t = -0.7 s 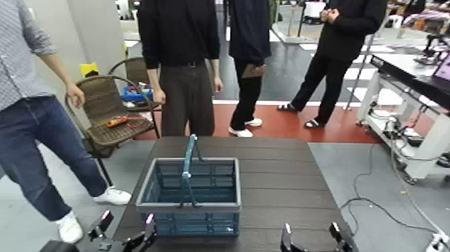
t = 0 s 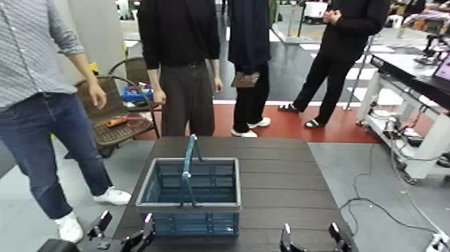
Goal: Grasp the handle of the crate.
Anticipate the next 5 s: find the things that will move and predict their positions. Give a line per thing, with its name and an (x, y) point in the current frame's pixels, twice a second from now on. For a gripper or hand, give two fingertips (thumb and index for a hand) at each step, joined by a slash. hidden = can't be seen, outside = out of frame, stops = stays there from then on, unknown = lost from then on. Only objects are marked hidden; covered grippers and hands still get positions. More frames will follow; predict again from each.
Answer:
hand of person in checked shirt on the right: (95, 105)/(101, 108) (117, 106)/(123, 107) (123, 102)/(129, 103) (126, 79)/(134, 85) (129, 49)/(133, 60) (127, 33)/(126, 46) (120, 27)/(130, 43) (111, 24)/(132, 37) (121, 30)/(137, 42) (130, 44)/(130, 56) (131, 42)/(128, 51)
hand of person in checked shirt on the left: outside outside outside outside (106, 52)/(118, 55) (116, 48)/(128, 52) (119, 49)/(131, 53) (121, 49)/(133, 53) (119, 49)/(131, 52) stops
hand of person in navy jacket: (240, 78)/(244, 83) (246, 77)/(249, 83) (248, 78)/(251, 83) (248, 78)/(251, 84) (248, 78)/(250, 83) (247, 77)/(250, 82) (249, 76)/(253, 82) (251, 76)/(256, 81) (251, 73)/(256, 77) (250, 76)/(254, 80) (251, 78)/(256, 82)
hand of person in black jacket on the right: (335, 11)/(330, 15) (333, 11)/(328, 15) (331, 10)/(326, 14) (329, 10)/(324, 14) (328, 11)/(323, 15) stops
robot's left gripper: (110, 217)/(152, 220) (113, 212)/(152, 215) (121, 195)/(152, 196) (138, 181)/(158, 177) (151, 173)/(165, 165) (160, 170)/(170, 157) (168, 165)/(177, 149) (175, 163)/(184, 145) (183, 165)/(192, 147) (191, 165)/(199, 151) (195, 160)/(197, 157)
robot's right gripper: (287, 233)/(333, 230) (286, 234)/(332, 231) (286, 234)/(332, 232) (285, 234)/(331, 232) (283, 233)/(328, 230) (281, 232)/(326, 229) (278, 231)/(322, 227) (275, 229)/(319, 226) stops

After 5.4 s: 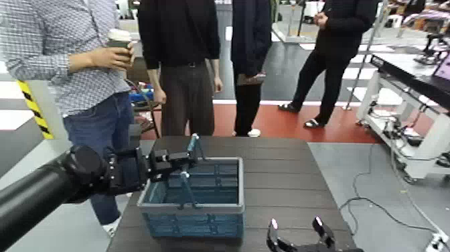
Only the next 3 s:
blue plastic crate with handle: (193, 196) (208, 194) (210, 198) (217, 208) (225, 219) (233, 230) (237, 237)
hand of person in black jacket on the left: (318, 14)/(316, 20) (314, 13)/(311, 20) (309, 26)/(306, 31) (304, 32)/(302, 38) (300, 37)/(298, 44) (295, 43)/(295, 50) (298, 46)/(299, 53)
hand of person in black jacket on the right: (322, 13)/(318, 17) (318, 13)/(314, 17) (339, 53)/(339, 59) (341, 58)/(343, 63) (339, 53)/(340, 58) (337, 49)/(338, 54) outside
robot's left gripper: (196, 160)/(197, 159) (204, 157)/(205, 157) (211, 162)/(211, 161) (216, 173)/(216, 173) (227, 184)/(227, 183) (237, 205)/(238, 204) (243, 213)/(243, 213)
robot's right gripper: (274, 228)/(317, 225) (277, 230)/(320, 227) (280, 231)/(324, 228) stops

